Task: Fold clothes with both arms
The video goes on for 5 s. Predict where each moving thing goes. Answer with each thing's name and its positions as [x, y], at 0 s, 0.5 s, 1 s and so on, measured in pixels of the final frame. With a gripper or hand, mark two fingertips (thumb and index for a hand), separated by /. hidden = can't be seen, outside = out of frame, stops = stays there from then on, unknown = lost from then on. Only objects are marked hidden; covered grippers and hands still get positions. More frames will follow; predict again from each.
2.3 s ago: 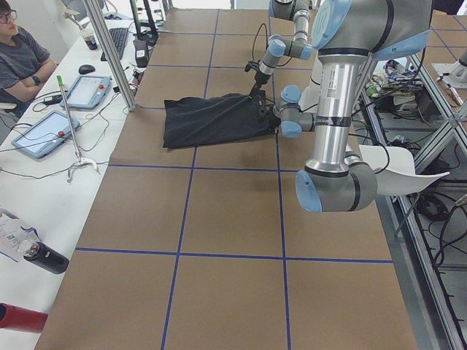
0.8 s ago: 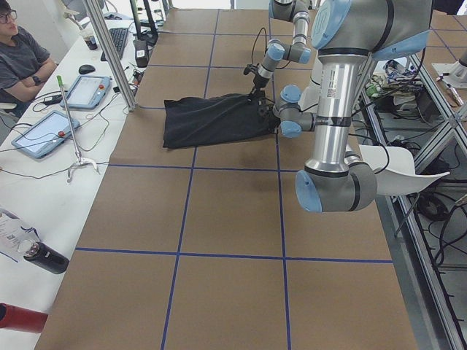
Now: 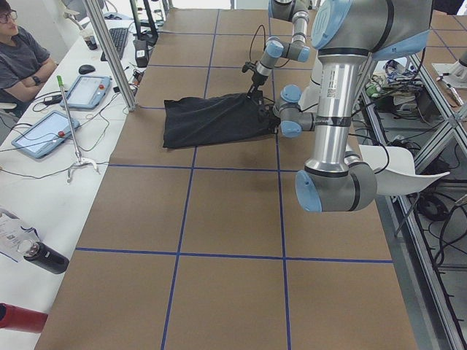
black garment: [215, 120] [218, 119] [221, 117] [224, 116] [222, 114] [216, 114] [210, 116] [206, 116] [202, 117] [200, 117] [198, 117]
robot's left gripper: [268, 130]/[268, 129] [268, 125]/[268, 124] [271, 114]/[271, 113] [263, 109]/[263, 109] [249, 103]/[249, 103] [230, 103]/[230, 103] [206, 103]/[206, 103] [190, 110]/[190, 110] [180, 120]/[180, 120] [174, 129]/[174, 129] [171, 129]/[172, 126]
robot's right gripper: [247, 101]/[247, 101] [251, 94]/[251, 94] [261, 89]/[261, 89] [255, 84]/[255, 84] [241, 76]/[241, 76] [226, 75]/[226, 75] [213, 76]/[213, 76] [201, 83]/[201, 83] [189, 91]/[190, 91] [187, 92]/[187, 92] [184, 94]/[186, 91]

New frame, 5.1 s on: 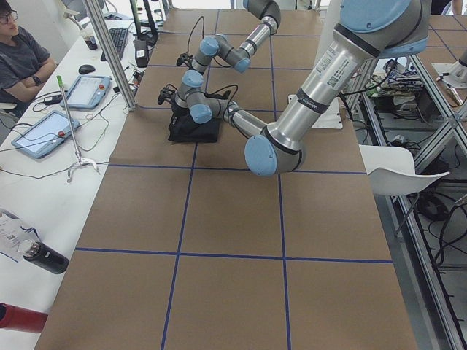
black garment: [198, 117] [198, 117] [198, 117] [198, 117] [197, 117] [197, 117] [196, 116] [194, 114] [193, 112] stops
robot's left gripper: [171, 129]/[173, 124] [173, 133]/[182, 119] [173, 133]/[182, 120] [174, 133]/[182, 120] [174, 133]/[182, 120] [174, 133]/[182, 120] [174, 133]/[182, 120] [174, 133]/[182, 119] stops
robot's right gripper: [183, 94]/[187, 90] [195, 88]/[200, 78] [220, 94]/[222, 85] [225, 98]/[227, 89] [226, 97]/[226, 93] [223, 93]/[223, 93] [208, 83]/[208, 83] [185, 87]/[185, 87] [182, 86]/[182, 86] [179, 83]/[181, 78] [187, 64]/[190, 54]

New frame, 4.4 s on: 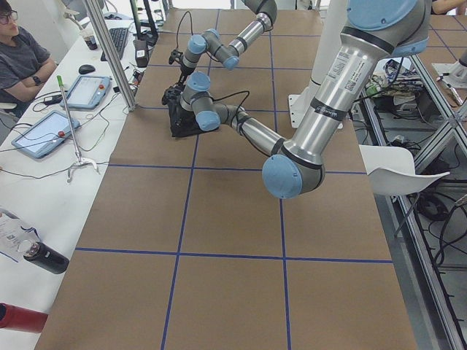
human hand on the left: [21, 82]/[15, 86] [21, 82]/[15, 86] [21, 82]/[15, 86] [21, 82]/[15, 86] [21, 82]/[15, 86] [21, 82]/[15, 86] [21, 81]/[15, 85] [22, 80]/[17, 84] [27, 79]/[23, 83] [33, 78]/[29, 82] [38, 76]/[35, 82]
robot's left gripper: [174, 132]/[183, 119] [176, 131]/[185, 117] [171, 137]/[185, 126] [170, 174]/[186, 160] [174, 218]/[190, 199] [201, 247]/[213, 224] [214, 250]/[223, 225] stops
robot's right gripper: [180, 85]/[181, 82] [183, 70]/[186, 60] [201, 41]/[202, 32] [221, 14]/[219, 6] [241, 1]/outside [245, 2]/outside [244, 4]/outside stops

